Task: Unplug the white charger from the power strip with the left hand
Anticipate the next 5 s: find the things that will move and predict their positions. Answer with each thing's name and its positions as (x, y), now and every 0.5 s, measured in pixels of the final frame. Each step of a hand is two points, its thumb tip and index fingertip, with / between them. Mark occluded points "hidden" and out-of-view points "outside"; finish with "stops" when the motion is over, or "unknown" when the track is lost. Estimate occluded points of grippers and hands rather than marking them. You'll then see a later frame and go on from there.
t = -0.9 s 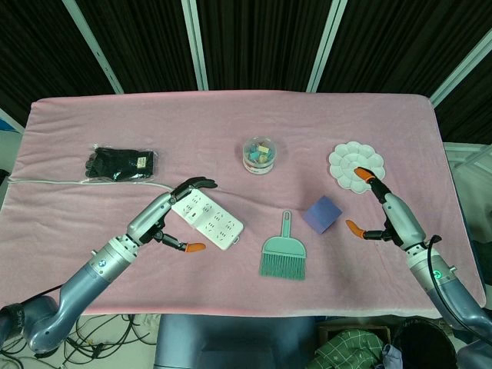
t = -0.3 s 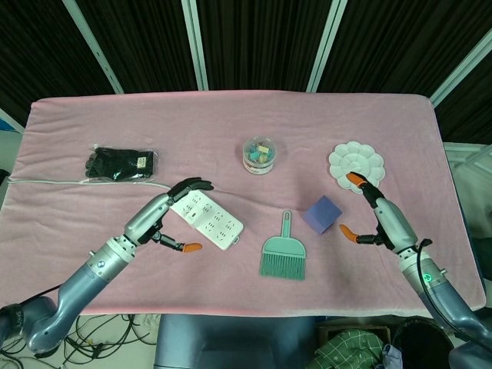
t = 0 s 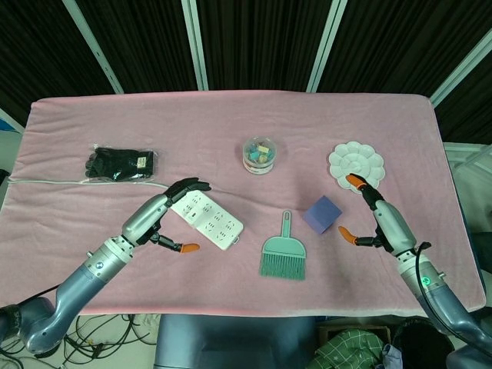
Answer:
left robot hand: (200, 247)/(211, 188) (190, 248)/(205, 191) (147, 247)/(168, 198) (134, 247)/(152, 198) (148, 248)/(168, 203) (170, 243)/(192, 202) (186, 238)/(210, 201) (192, 234)/(214, 206) (192, 231)/(211, 207) stops
right robot hand: (338, 227)/(346, 177) (338, 232)/(338, 184) (321, 254)/(302, 220) (274, 259)/(253, 228) (249, 254)/(227, 227) (236, 255)/(214, 229) stops

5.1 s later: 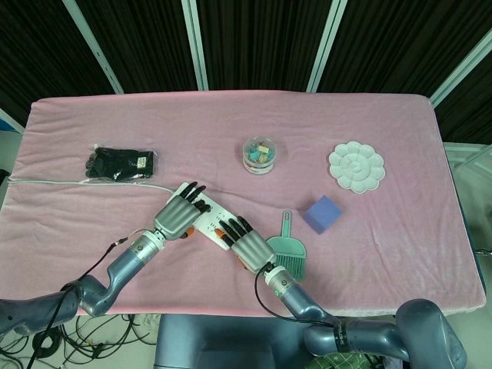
white charger: (196, 216) (198, 215) (199, 215) (200, 216) (199, 217) (197, 214) (195, 206) (161, 217) (115, 240) (139, 265) (143, 256)
left robot hand: (194, 229)/(210, 209) (195, 228)/(211, 208) (196, 228)/(211, 210) (197, 229)/(211, 212) (196, 230)/(209, 213) (197, 227)/(208, 210) (195, 219)/(208, 201) (158, 228)/(171, 208) (112, 251)/(123, 230) (110, 262)/(127, 217) (81, 273)/(88, 220)
right robot hand: (238, 255)/(215, 229) (239, 254)/(216, 228) (240, 255)/(217, 228) (242, 255)/(218, 228) (242, 255)/(218, 227) (243, 255)/(219, 226) (244, 255)/(221, 227) (247, 247)/(227, 218) (263, 224)/(244, 188) (358, 205)/(354, 160) (430, 247)/(439, 199)

